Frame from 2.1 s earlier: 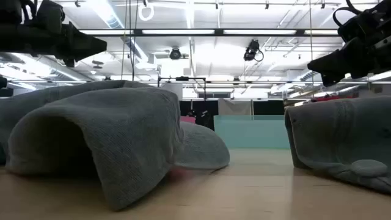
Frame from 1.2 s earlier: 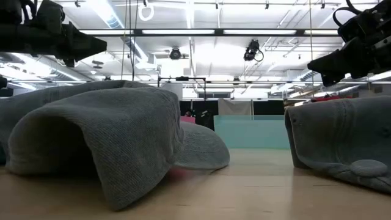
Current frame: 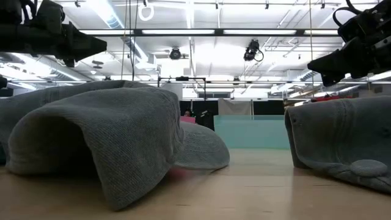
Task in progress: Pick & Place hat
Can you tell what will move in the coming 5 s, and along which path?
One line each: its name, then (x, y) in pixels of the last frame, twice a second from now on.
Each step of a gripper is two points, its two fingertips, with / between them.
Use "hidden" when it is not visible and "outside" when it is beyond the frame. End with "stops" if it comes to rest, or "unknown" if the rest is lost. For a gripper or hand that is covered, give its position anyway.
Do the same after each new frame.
robot's left gripper: (107, 48)/(107, 45) (107, 48)/(107, 45) (107, 48)/(107, 45) (107, 48)/(107, 45) (107, 48)/(107, 45) (107, 48)/(107, 45) (100, 22)/(95, 17) outside (119, 19)/outside (89, 69)/(51, 52) (35, 128)/outside
robot's right gripper: (310, 66)/(308, 67) (310, 66)/(308, 67) (310, 66)/(308, 67) (310, 66)/(308, 67) (310, 66)/(308, 67) (310, 66)/(308, 67) (304, 42)/(302, 45) (296, 56)/(296, 58) (297, 69)/(297, 72) stops

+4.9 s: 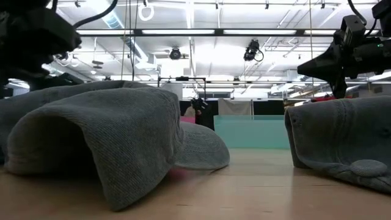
gray baseball cap: (104, 138) (104, 138) (104, 138) (158, 140) (194, 140) stops
dark blue baseball cap: (1, 150) (1, 150) (1, 150) (44, 75) (118, 39) (145, 61) (140, 84) (135, 107) hidden hidden hidden
robot's left gripper: (42, 127)/(2, 122) (5, 101)/outside outside (51, 60)/(50, 60) (128, 23)/(128, 23) (138, 77)/(139, 77) (130, 98)/(131, 98) (123, 104)/(124, 104) (120, 101)/(121, 101) (129, 104)/(132, 106) (131, 61)/(132, 61)

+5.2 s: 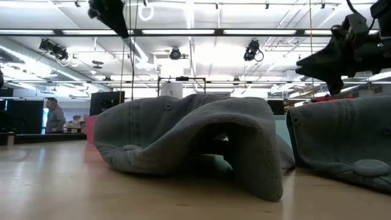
gray baseball cap: (193, 140) (193, 140) (193, 140) (193, 140) (193, 140) (192, 140) (170, 140) (132, 141) (125, 141) stops
gray baseball cap: (357, 142) (357, 142) (357, 142) (357, 142) (357, 142) (356, 142) (332, 144) (289, 147) (282, 147) stops
dark blue baseball cap: hidden hidden hidden hidden hidden hidden (355, 84) (253, 69) (197, 81) (189, 80) (177, 79)
robot's left gripper: (126, 38)/(126, 37) (119, 53)/(120, 53) (122, 51)/(122, 51) (121, 51)/(122, 51) (121, 52)/(121, 52) (118, 54)/(119, 54) (121, 52)/(122, 51) (146, 30)/(146, 29) (175, 25)/(173, 21) (190, 58)/(189, 57) (191, 70)/(190, 72)
robot's right gripper: (296, 64)/(295, 71) (297, 26)/(294, 38) (300, 27)/(298, 41) outside outside outside (380, 57)/(380, 57) (245, 61)/(245, 61) (213, 76)/(213, 77) (206, 72)/(207, 73) (197, 62)/(197, 63)

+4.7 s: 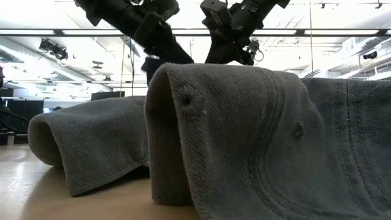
gray baseball cap: (125, 141) (125, 141) (125, 141) (125, 141) (125, 141) (125, 141) (125, 141) (125, 141) (127, 140) (133, 139) (136, 139)
gray baseball cap: (282, 147) (282, 147) (282, 147) (282, 147) (282, 147) (282, 147) (282, 147) (282, 147) (283, 148) (283, 150) (285, 132)
dark blue baseball cap: (186, 79) (171, 78) (156, 77) (136, 82) (142, 111) (146, 112) stops
robot's left gripper: (192, 63)/(191, 63) (191, 71)/(190, 72) (175, 81)/(175, 81) (129, 74)/(129, 74) (132, 100)/(133, 99) (133, 103)/(137, 103) (137, 54)/(139, 53) (131, 39)/(130, 37) (130, 41)/(129, 39) stops
robot's right gripper: (204, 70)/(204, 71) (197, 62)/(197, 63) (200, 65)/(203, 69) (217, 75)/(221, 81) (217, 75)/(222, 81) (218, 75)/(222, 81) (218, 73)/(223, 80) (244, 52)/(246, 65) outside (314, 103)/(293, 108) (301, 89)/(272, 91)

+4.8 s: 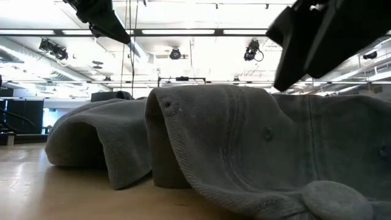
gray baseball cap: (281, 152) (290, 103) (299, 55) (275, 53) (274, 98) (274, 116) (275, 123) stops
robot's left gripper: (128, 42)/(128, 40) (127, 44)/(126, 42) (127, 44)/(126, 42) (127, 44)/(126, 42) (125, 46)/(124, 44) (123, 48)/(122, 46) (123, 48)/(122, 46) (122, 48)/(122, 46) (121, 50)/(120, 48) stops
robot's right gripper: (315, 78)/(283, 90) (318, 135)/(287, 130) (280, 58)/(278, 59) (282, 47)/(284, 47) (278, 87)/(280, 86) (284, 111)/(286, 111) (273, 105)/(281, 103) (217, 43)/(223, 48) (194, 28)/(199, 39) (144, 67)/(159, 84) (152, 115)/(164, 119)

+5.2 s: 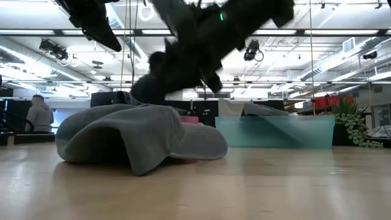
gray baseball cap: (138, 137) (138, 137) (138, 137) (144, 130) (201, 76) (245, 62) (257, 93) (270, 124) (267, 123) (265, 122) (264, 121)
gray baseball cap: (275, 123) (275, 123) (275, 123) (275, 123) (275, 123) (276, 125) (278, 127) (280, 130) (279, 129) stops
robot's left gripper: (120, 50)/(119, 49) (119, 51)/(119, 49) (119, 51)/(119, 49) (119, 51)/(119, 49) (118, 52)/(118, 50) (118, 52)/(118, 50) (118, 52)/(118, 50) (118, 52)/(118, 50) (119, 51)/(118, 49) (105, 19)/(104, 16) (93, 19)/(91, 17)
robot's right gripper: (150, 95)/(151, 96) (166, 38)/(167, 40) (148, 102)/(161, 106) (160, 122)/(167, 123) (207, 48)/(208, 49) (263, 52)/(263, 52) (272, 107)/(272, 107) (274, 120)/(275, 119) (253, 80)/(257, 79) (243, 27)/(247, 29) (266, 7)/(263, 13)

